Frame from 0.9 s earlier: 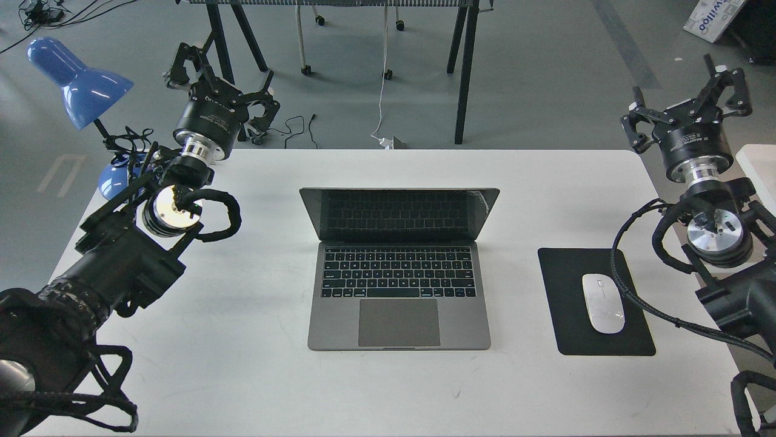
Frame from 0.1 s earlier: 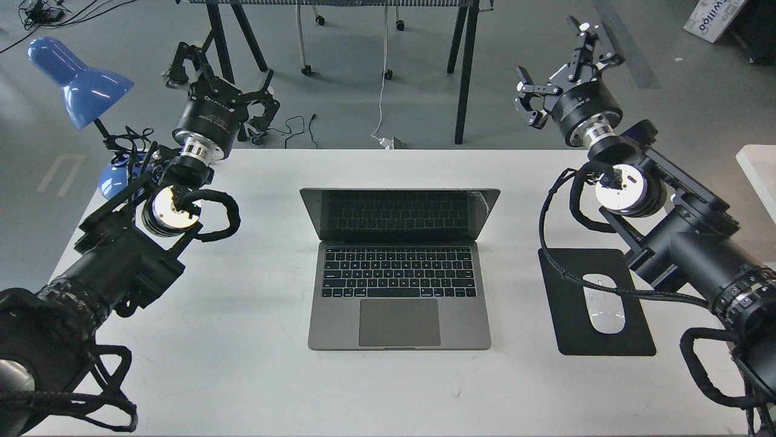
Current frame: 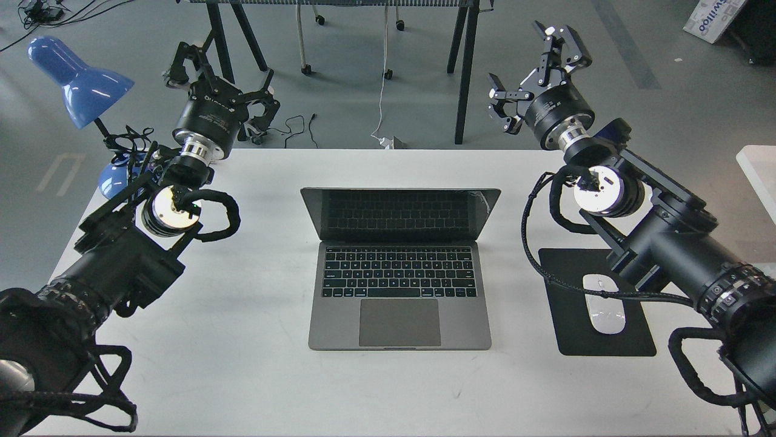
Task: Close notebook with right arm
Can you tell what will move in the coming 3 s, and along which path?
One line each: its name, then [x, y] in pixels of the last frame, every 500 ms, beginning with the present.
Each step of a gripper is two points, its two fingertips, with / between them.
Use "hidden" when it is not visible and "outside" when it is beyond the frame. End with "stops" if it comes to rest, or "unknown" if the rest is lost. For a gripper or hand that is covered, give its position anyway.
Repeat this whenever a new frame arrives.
grey laptop: [399, 269] [399, 271] [399, 287] [399, 293] stops
robot's right gripper: [529, 28]/[488, 76] [465, 95]/[441, 147] [464, 145]/[446, 195] [450, 222]/[443, 268] [446, 250]/[442, 295] [444, 259]/[440, 304] [532, 93]/[496, 140]

